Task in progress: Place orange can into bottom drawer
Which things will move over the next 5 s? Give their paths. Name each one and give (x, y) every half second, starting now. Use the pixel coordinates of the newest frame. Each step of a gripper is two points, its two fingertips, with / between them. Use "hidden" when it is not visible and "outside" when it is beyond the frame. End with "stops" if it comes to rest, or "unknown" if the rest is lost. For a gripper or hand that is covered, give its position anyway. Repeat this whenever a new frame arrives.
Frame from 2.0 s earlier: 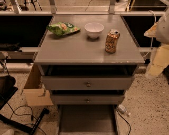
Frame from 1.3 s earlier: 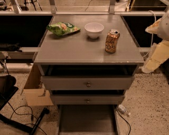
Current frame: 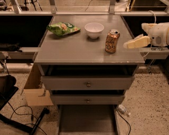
orange soda can: (112, 41) (112, 41) (112, 41) (112, 41) (110, 42) (109, 42) (109, 41) (112, 45) (115, 56) (120, 82) (119, 94)
robot gripper: (124, 46)/(142, 25) (117, 44)/(134, 25) (110, 44)/(125, 26) (104, 43)/(117, 27) (102, 41)/(111, 29) (102, 39)/(108, 30) (103, 37)/(108, 29) (105, 42)/(110, 32) (107, 54)/(112, 41) (112, 82)/(116, 68) (112, 95)/(116, 82)

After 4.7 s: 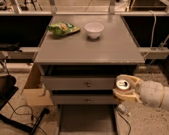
orange soda can: (121, 90) (119, 96) (116, 103) (112, 107) (109, 110) (106, 114) (104, 115) (102, 117) (100, 119) (99, 121) (98, 122)
robot gripper: (114, 91)/(118, 77) (112, 97)/(116, 85) (110, 103)/(114, 92) (107, 108)/(110, 97) (104, 112)/(107, 102) (102, 115)/(104, 106) (100, 117)/(102, 108) (98, 119)/(100, 110) (97, 121)/(98, 113) (95, 123)/(96, 115) (94, 124)/(96, 116)

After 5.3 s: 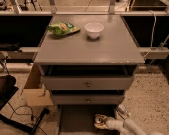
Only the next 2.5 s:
robot gripper: (94, 124)/(96, 115) (95, 129)/(97, 113) (96, 134)/(98, 111) (104, 134)/(100, 115) (110, 134)/(104, 118) (111, 134)/(106, 117)

